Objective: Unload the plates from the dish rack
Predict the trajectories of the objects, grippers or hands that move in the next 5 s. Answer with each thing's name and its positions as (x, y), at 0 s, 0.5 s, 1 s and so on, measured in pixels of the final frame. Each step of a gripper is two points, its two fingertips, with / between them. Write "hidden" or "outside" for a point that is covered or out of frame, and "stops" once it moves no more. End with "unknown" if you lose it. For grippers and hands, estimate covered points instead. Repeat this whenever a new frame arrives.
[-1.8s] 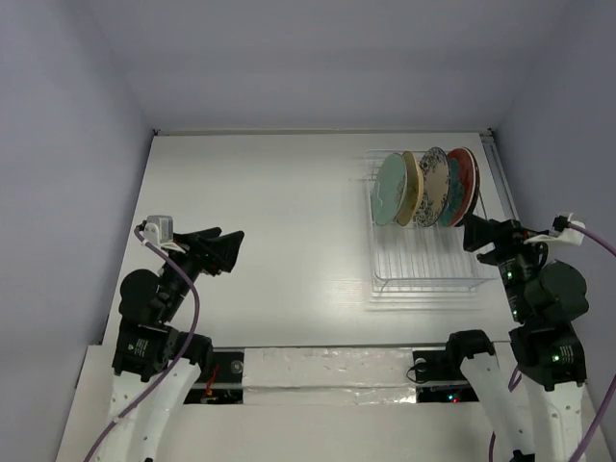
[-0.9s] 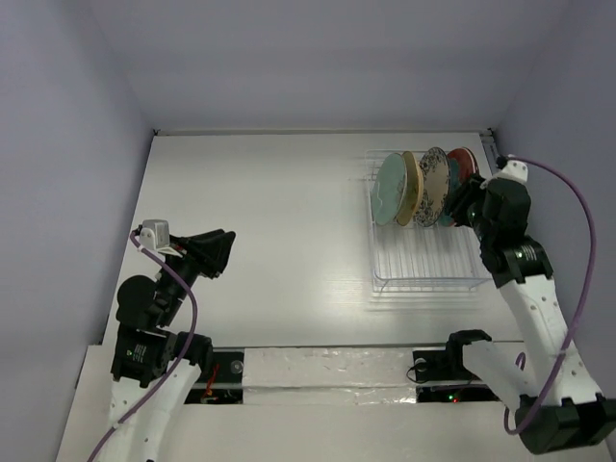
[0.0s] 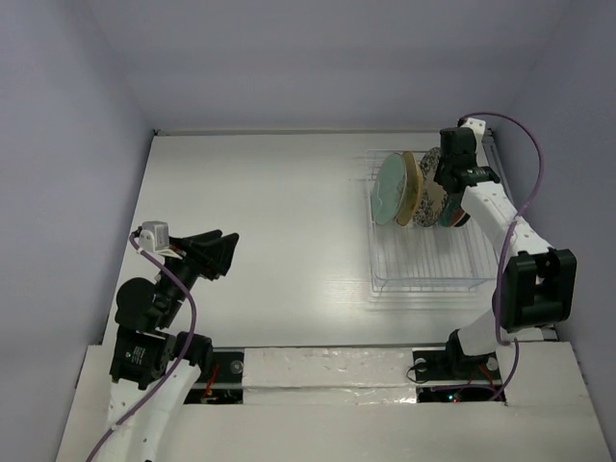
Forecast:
white plate with blue floral rim: (431, 187) (439, 177) (385, 165) (325, 163) (249, 211) (278, 209) (284, 215) stops
left gripper: (238, 235)/(220, 231) (238, 234)/(219, 231) (237, 234)/(219, 230) (237, 234)/(218, 230) (236, 233)/(218, 230) (236, 233)/(218, 230) (236, 233)/(218, 230) (231, 233)/(218, 230) (225, 233)/(215, 232) stops
right gripper: (435, 179)/(443, 179) (439, 169)/(446, 169) (401, 158)/(407, 160) (354, 155)/(359, 160) (271, 198)/(275, 202) (299, 204)/(304, 209) (301, 214)/(313, 221) (372, 205)/(387, 201) (449, 193)/(463, 181) (446, 201)/(461, 196) (447, 203)/(463, 198)

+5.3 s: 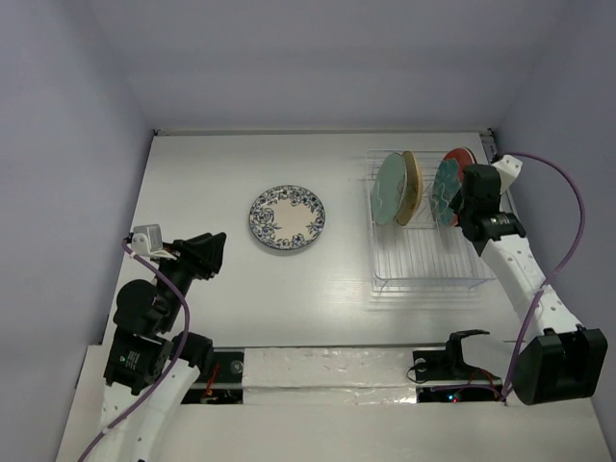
red plate with teal flower: (453, 188) (454, 188) (454, 188) (454, 185) (455, 185) (457, 189) (459, 195) (459, 198) (459, 198) (459, 202) (430, 180)
right gripper: (450, 206)/(466, 201) (448, 206)/(465, 202) (447, 207)/(466, 202) (444, 205)/(465, 201) (448, 209)/(461, 207) (452, 215)/(459, 214) (451, 218)/(464, 215) (445, 218)/(469, 212) (445, 216)/(464, 213) (448, 217)/(458, 217) (429, 198)/(436, 201)

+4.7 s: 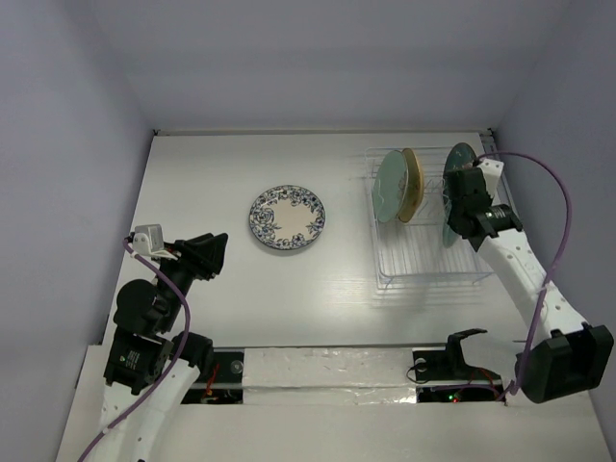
red plate with teal flower: (459, 205) (412, 163) (315, 184) (283, 197) (283, 207) (285, 213) stops
right gripper: (449, 218)/(456, 218) (416, 185)/(423, 190) (330, 197)/(335, 202) (296, 207)/(301, 211) (295, 217)/(302, 221) (291, 222)/(311, 229) (298, 232)/(320, 234) (371, 201)/(380, 186) (427, 191)/(444, 180) (442, 188)/(460, 186) (447, 186)/(458, 186)

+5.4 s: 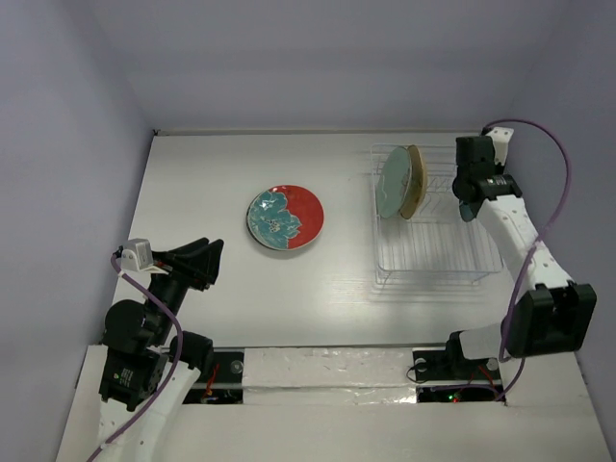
dark teal plate: (470, 180) (470, 153) (378, 176) (285, 204) (283, 207) (285, 213) stops
light green plate: (394, 182) (394, 182) (394, 182) (394, 182) (394, 182) (394, 182) (394, 182) (394, 182) (393, 182) (393, 183) (385, 170)
right gripper: (455, 187)/(463, 187) (474, 190)/(481, 194) (395, 201)/(400, 205) (310, 212)/(315, 216) (304, 216)/(310, 220) (298, 229)/(316, 232) (340, 219)/(355, 218) (380, 204)/(392, 201) (391, 198)/(404, 195) (393, 196)/(400, 195) (392, 191)/(398, 190)

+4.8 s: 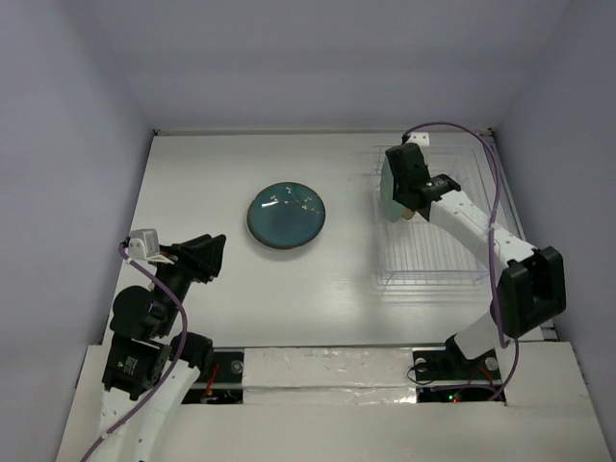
light green plate: (394, 185) (359, 164) (285, 196) (282, 206) (286, 216) stops
tan plate with bird design: (412, 182) (412, 182) (412, 182) (412, 182) (412, 182) (412, 182) (412, 182) (413, 181) (405, 172) (326, 159) (283, 193)
right gripper: (394, 196)/(400, 195) (372, 188)/(378, 189) (302, 204)/(307, 208) (295, 215)/(303, 218) (287, 228)/(312, 232) (338, 211)/(345, 220) (404, 188)/(433, 186) (407, 188)/(416, 188) (403, 180)/(410, 181) (343, 171)/(348, 177) (298, 201)/(304, 206)

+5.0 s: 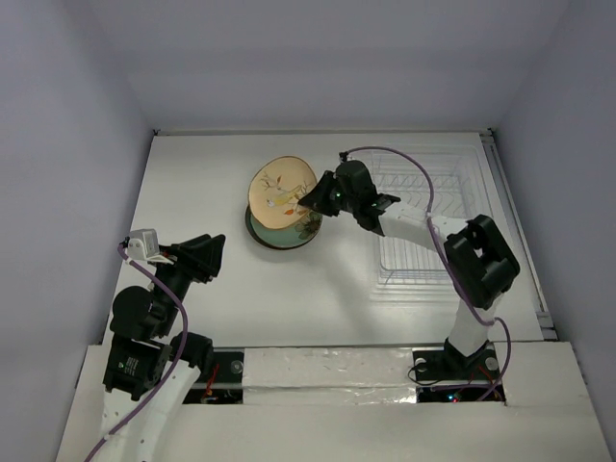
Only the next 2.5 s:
tan plate with bird design: (283, 193) (281, 204) (283, 212) stops
right gripper: (298, 201)/(304, 206) (295, 212)/(300, 217) (288, 221)/(313, 229) (299, 229)/(322, 231) (351, 214)/(363, 218) (435, 216)/(458, 218)

